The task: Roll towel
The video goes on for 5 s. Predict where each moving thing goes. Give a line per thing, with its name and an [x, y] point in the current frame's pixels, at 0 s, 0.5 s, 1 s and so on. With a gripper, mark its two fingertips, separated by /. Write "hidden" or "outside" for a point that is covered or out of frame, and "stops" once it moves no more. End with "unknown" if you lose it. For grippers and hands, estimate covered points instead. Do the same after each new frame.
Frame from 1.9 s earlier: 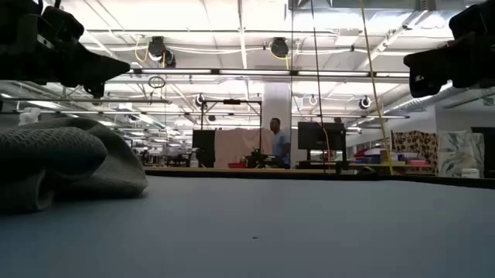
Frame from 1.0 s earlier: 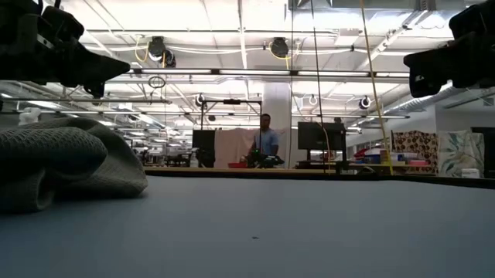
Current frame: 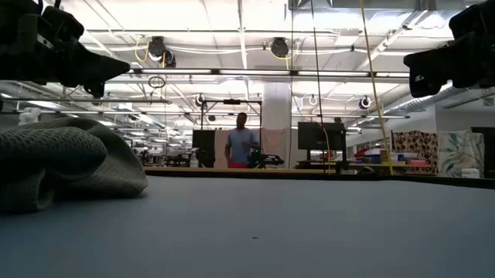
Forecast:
left gripper: [130, 66]/[128, 69] [130, 66]/[128, 69] [130, 66]/[128, 69] [130, 66]/[128, 69] [130, 65]/[128, 68] [130, 59]/[129, 63] [132, 53]/[131, 57] [134, 49]/[133, 53] outside outside outside
right gripper: [404, 59]/[405, 63] [404, 59]/[405, 63] [404, 59]/[405, 63] [404, 59]/[405, 63] [404, 59]/[404, 63] [403, 59]/[404, 63] [403, 59]/[404, 63] [403, 58]/[404, 62] [404, 46]/[405, 50] [408, 15]/[408, 19] outside

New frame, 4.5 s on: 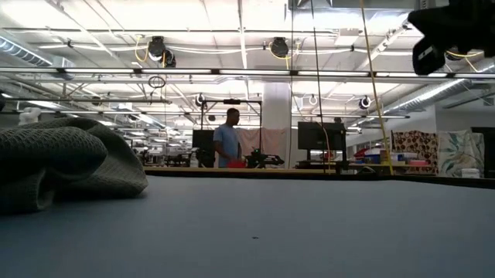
grey-green waffle towel: [63, 164] [63, 164] [63, 164] [63, 164] [64, 164] [65, 163] [68, 164] [94, 133] [100, 120] [104, 113] [123, 113]
left gripper: outside outside outside [95, 58]/[101, 57] [52, 115]/[67, 115] [52, 145]/[70, 145] [77, 144]/[85, 144] [158, 55]/[164, 55] outside outside outside
right gripper: [408, 15]/[408, 19] outside outside outside outside outside outside outside [274, 4]/[278, 0] outside outside

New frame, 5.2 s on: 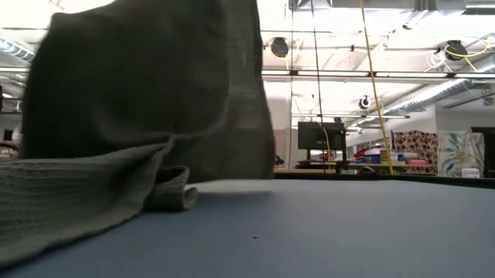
grey-green waffle towel: [135, 116] [162, 125] [190, 134] [203, 142] [240, 147] [267, 148] [275, 148] [275, 148] [275, 148] [268, 150] [238, 157]
left gripper: outside outside outside outside outside [167, 126]/[181, 119] [171, 157]/[183, 151] [156, 160]/[160, 157] [158, 151]/[167, 147] [154, 173]/[176, 167] [95, 126]/[108, 123]

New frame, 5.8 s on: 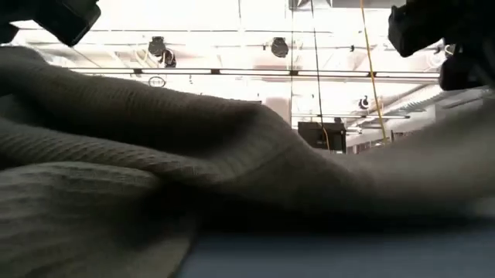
grey-green waffle towel: [189, 168] [189, 173] [189, 176] [189, 176] [188, 176] [188, 176] [187, 177] [152, 178] [130, 180] stops
left gripper: [0, 50]/[0, 53] outside outside outside [205, 147]/[224, 144] [212, 164]/[223, 162] [213, 152]/[218, 150] [187, 111]/[191, 109] [174, 100]/[178, 98] [175, 105]/[179, 104] [172, 106]/[176, 104]
right gripper: [492, 99]/[493, 102] [445, 108]/[459, 118] [424, 115]/[446, 130] [442, 122]/[466, 135] [461, 129]/[487, 141] [467, 135]/[493, 146] [452, 137]/[482, 151] [412, 127]/[440, 142] [362, 128]/[384, 142] [323, 149]/[342, 161] [310, 152]/[323, 159]

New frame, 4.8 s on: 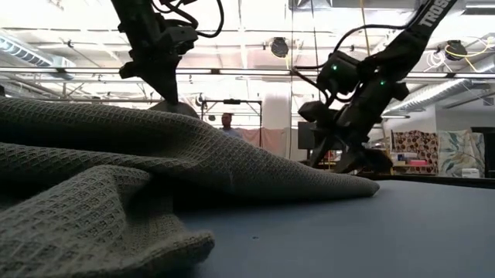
grey-green waffle towel: [130, 180] [138, 178] [179, 158] [237, 143] [262, 140] [263, 143] [257, 140] [252, 137] [246, 136] [237, 143] [228, 150]
left gripper: [173, 106]/[177, 104] [169, 106]/[173, 104] [213, 44]/[220, 33] [236, 22]/[247, 2] [265, 70]/[278, 52] [308, 144]/[319, 134] [258, 111]/[267, 103] [208, 77]/[215, 73] [168, 54]/[173, 52] [168, 72]/[172, 70] [167, 89]/[171, 88]
right gripper: [310, 168]/[329, 178] [309, 127]/[312, 130] [299, 28]/[304, 31] [297, 1]/[301, 4] [300, 3]/[305, 7] [307, 9]/[312, 12] [325, 25]/[330, 28] [343, 41]/[348, 44] [359, 61]/[364, 63] [369, 95]/[373, 97] [379, 130]/[383, 132]

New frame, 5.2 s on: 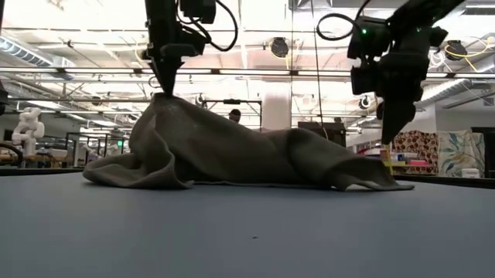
grey-green waffle towel: [224, 152] [224, 152] [223, 152] [228, 157] [236, 164] stops
left gripper: [167, 97]/[171, 96] [167, 97]/[171, 96] [166, 97]/[170, 96] [168, 95]/[173, 93] [186, 89]/[191, 86] [207, 112]/[210, 108] [203, 155]/[208, 152] [199, 172]/[204, 169] [193, 175]/[198, 173] [186, 176]/[193, 174] [183, 177]/[189, 175]
right gripper: [383, 144]/[387, 145] [391, 161]/[395, 162] [398, 177]/[403, 179] [400, 172]/[404, 174] [394, 144]/[398, 146] [390, 136]/[394, 138] stops

